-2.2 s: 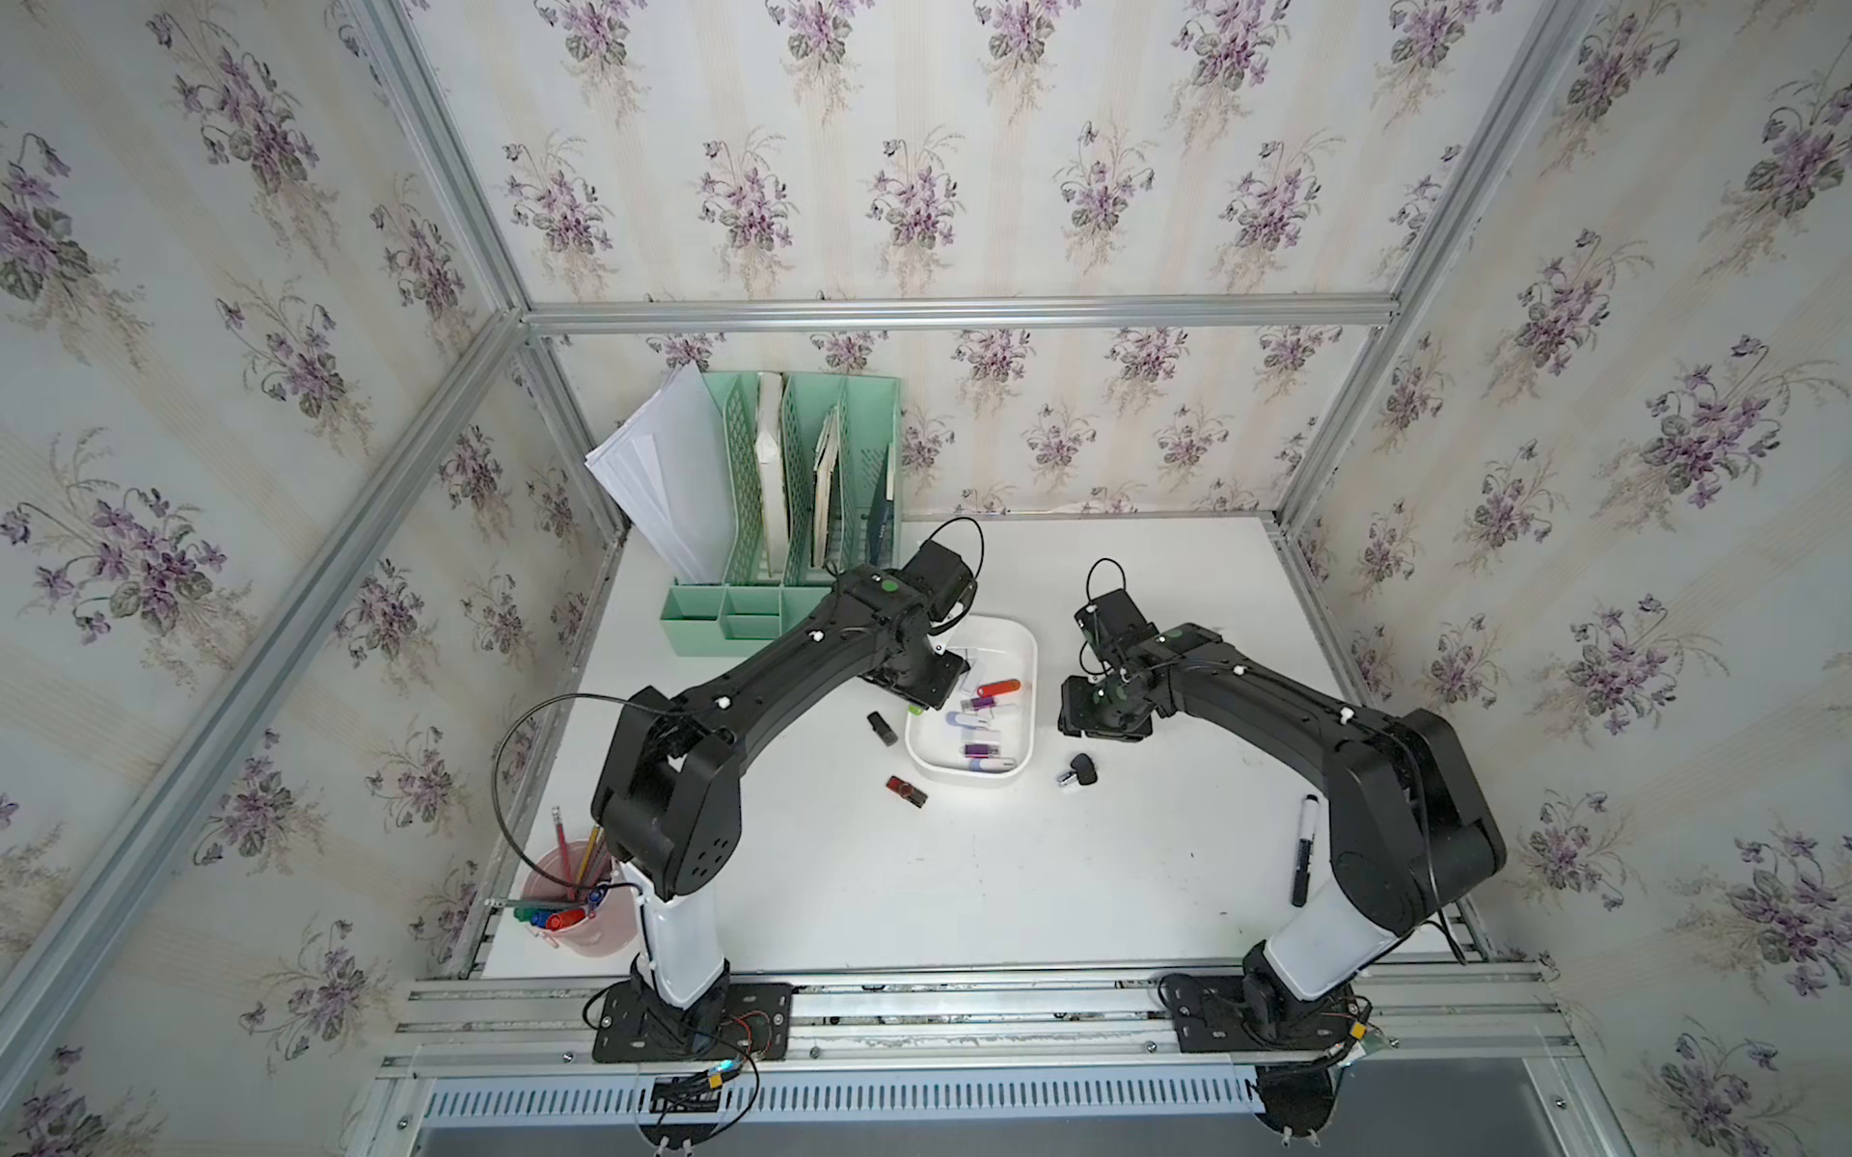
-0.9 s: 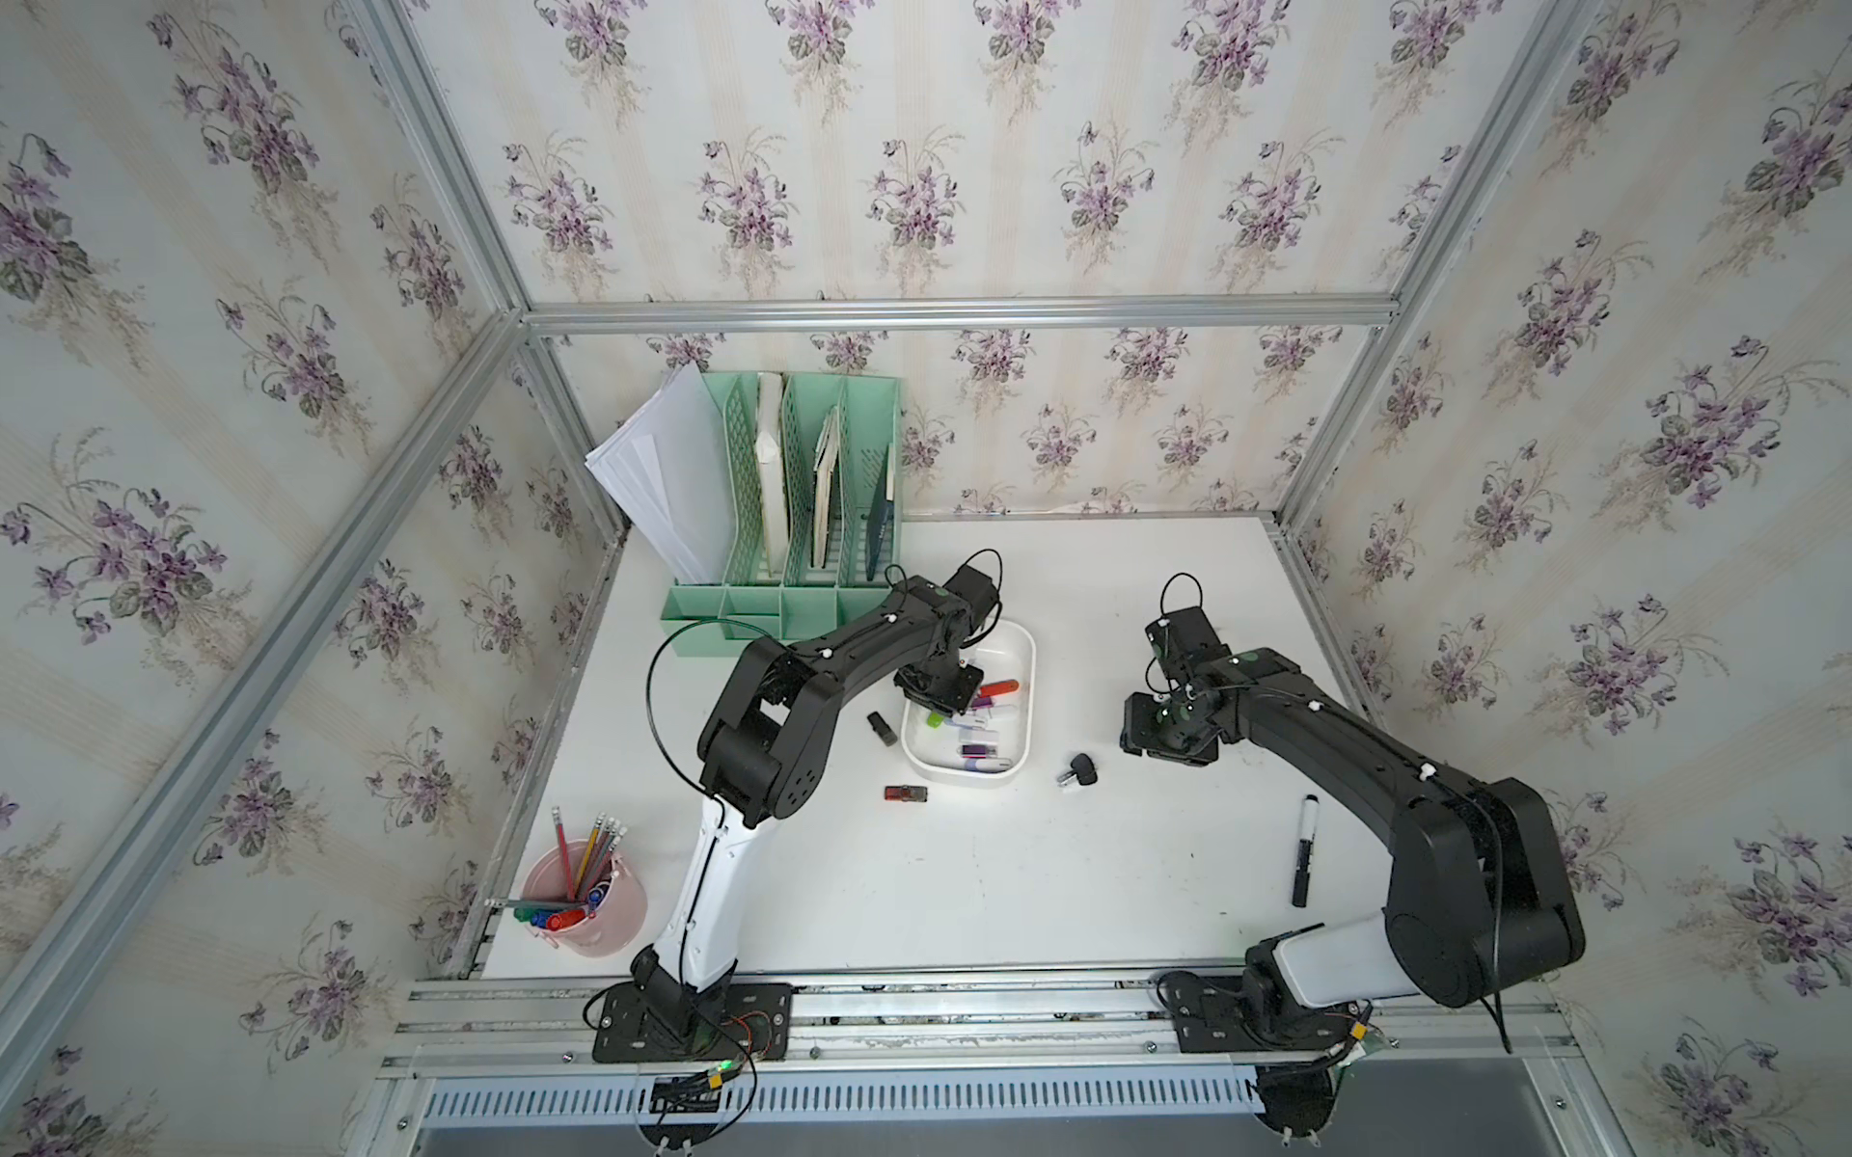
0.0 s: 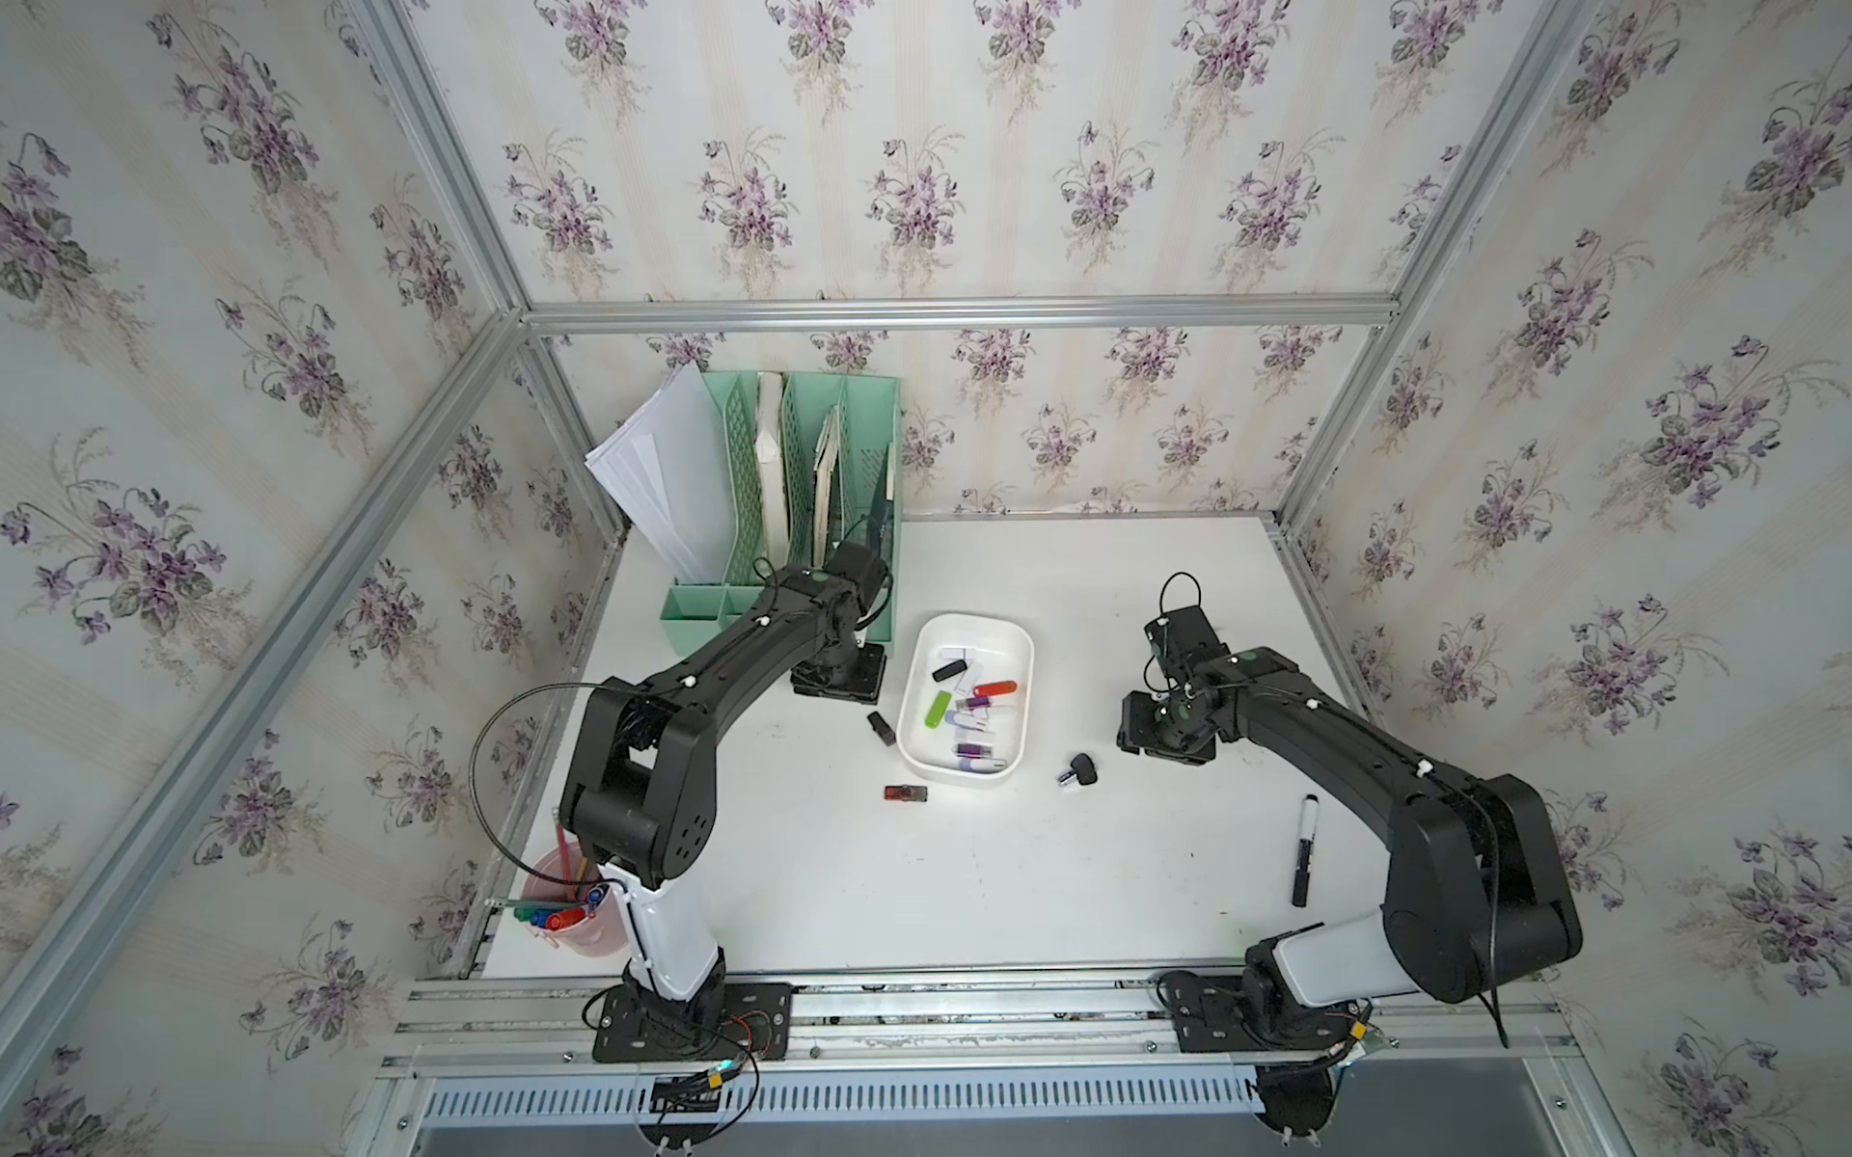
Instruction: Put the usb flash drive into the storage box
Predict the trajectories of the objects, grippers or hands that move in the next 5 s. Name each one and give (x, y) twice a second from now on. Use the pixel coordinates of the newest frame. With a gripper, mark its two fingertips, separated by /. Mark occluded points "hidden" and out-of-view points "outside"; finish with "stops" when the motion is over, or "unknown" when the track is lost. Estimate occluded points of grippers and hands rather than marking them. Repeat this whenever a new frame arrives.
black USB flash drive: (880, 726) (880, 726) (880, 726) (879, 726) (873, 726) (868, 723) (868, 710) (883, 671) hidden hidden hidden
robot's left gripper: (830, 692)/(871, 698) (834, 721)/(879, 722) (848, 727)/(894, 728) (854, 728)/(896, 731) (857, 732)/(883, 734) (861, 734)/(878, 736) (863, 726)/(877, 727) (881, 672)/(897, 674) (950, 652)/(966, 655) (979, 667)/(994, 673) (988, 668)/(1002, 674)
robot's right gripper: (1119, 742)/(1156, 749) (1120, 743)/(1158, 750) (1121, 747)/(1158, 754) (1121, 748)/(1158, 755) (1121, 751)/(1158, 758) (1121, 751)/(1157, 758) (1120, 751)/(1156, 758) (1096, 724)/(1131, 732) (1071, 703)/(1104, 710) (1102, 711)/(1136, 719) (1113, 720)/(1148, 728)

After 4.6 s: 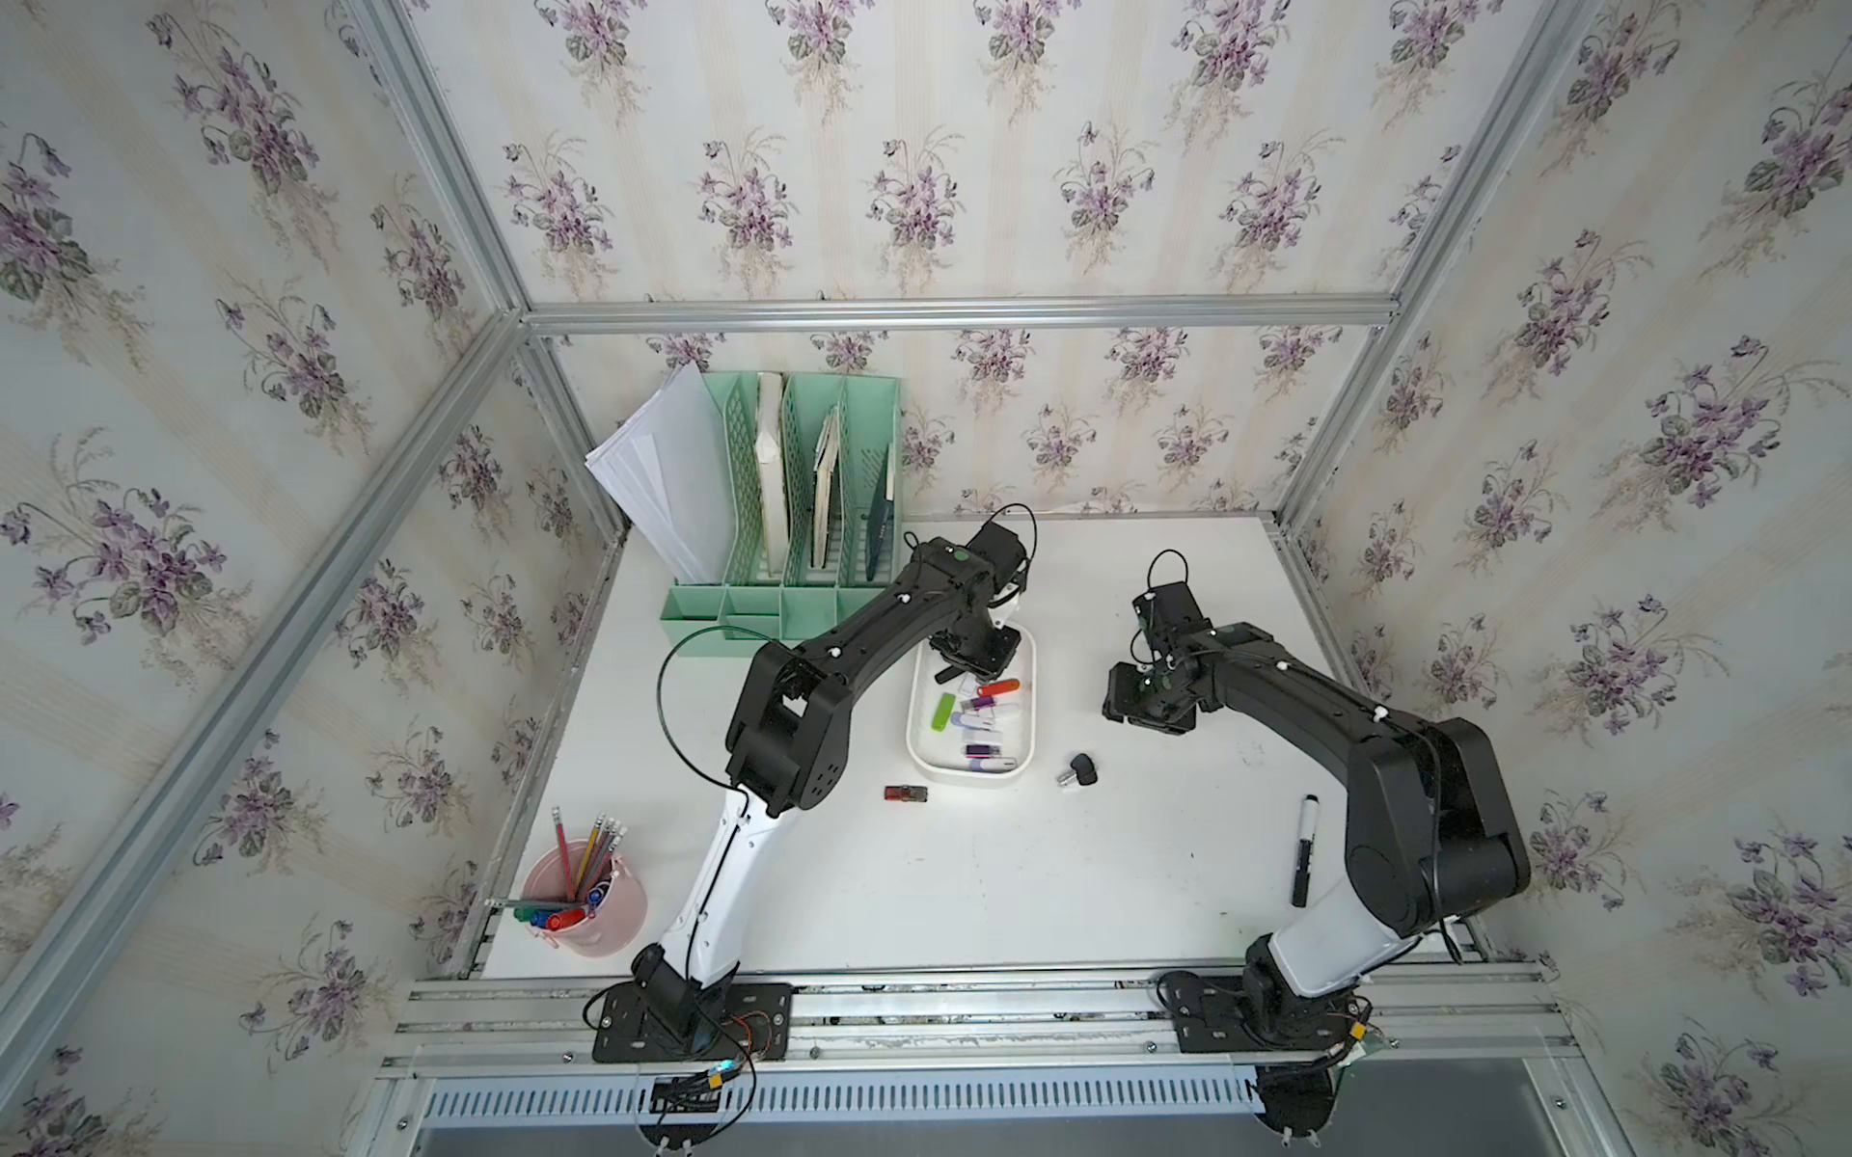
robot's left gripper: (982, 668)/(997, 674) (988, 667)/(1002, 674) (992, 664)/(1007, 672) (984, 661)/(1010, 673) (951, 653)/(981, 668) (872, 753)/(913, 777) (885, 771)/(924, 797) (891, 770)/(929, 795) (893, 788)/(929, 809) stops
robot's right gripper: (1104, 712)/(1138, 719) (1114, 720)/(1149, 728) (1119, 727)/(1154, 736) (1119, 728)/(1155, 736) stops

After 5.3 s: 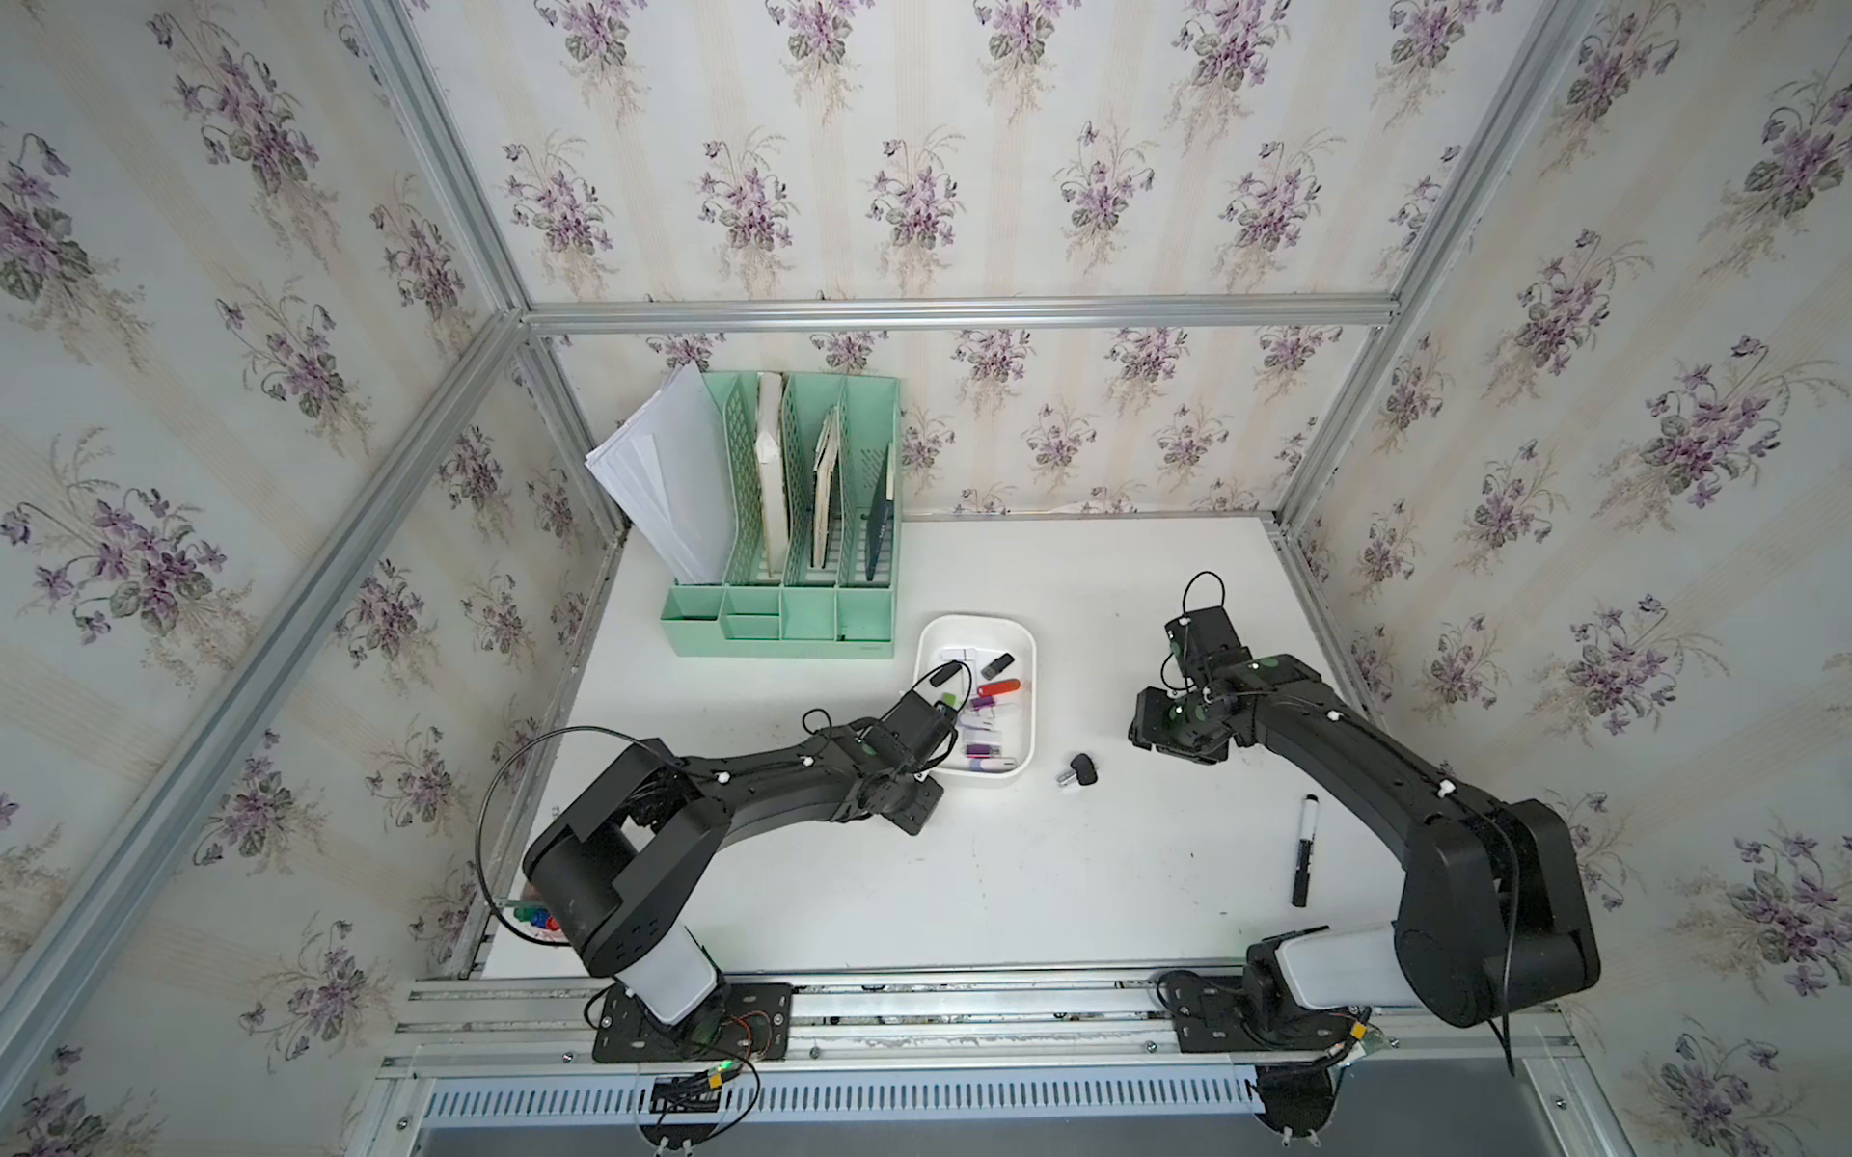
robot's left gripper: (905, 793)/(920, 803) (906, 795)/(917, 803) (885, 789)/(897, 796) (896, 705)/(911, 713) (944, 687)/(957, 696) (938, 681)/(950, 692) (925, 695)/(937, 706) (919, 688)/(940, 706) (782, 630)/(856, 641) (661, 724)/(735, 711) (690, 689)/(760, 687)
robot's right gripper: (1130, 735)/(1166, 744) (1130, 735)/(1166, 745) (1131, 734)/(1167, 744) (1130, 733)/(1166, 743) (1129, 734)/(1165, 744) (1130, 736)/(1166, 745) (1131, 739)/(1167, 748) (1132, 738)/(1169, 747) (1131, 703)/(1197, 717) (1171, 692)/(1245, 705) (1184, 692)/(1259, 705)

